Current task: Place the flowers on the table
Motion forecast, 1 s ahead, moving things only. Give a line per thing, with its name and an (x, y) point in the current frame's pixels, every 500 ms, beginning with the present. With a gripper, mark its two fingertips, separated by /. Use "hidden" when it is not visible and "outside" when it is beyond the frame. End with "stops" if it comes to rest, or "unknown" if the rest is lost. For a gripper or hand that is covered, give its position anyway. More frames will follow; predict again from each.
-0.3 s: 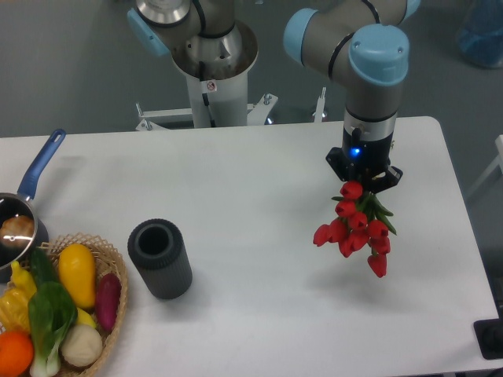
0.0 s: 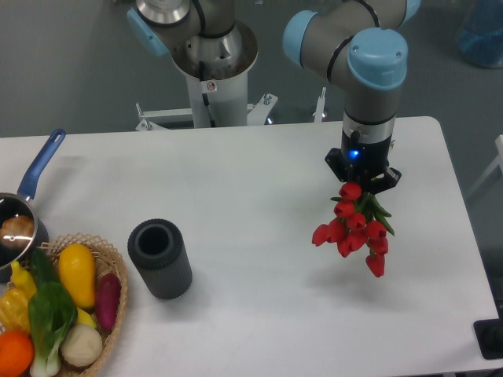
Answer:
red tulip bouquet: (356, 226) (341, 229) (310, 247)
robot gripper: (357, 191)/(367, 196) (343, 195)/(353, 200) (314, 196)/(345, 213)

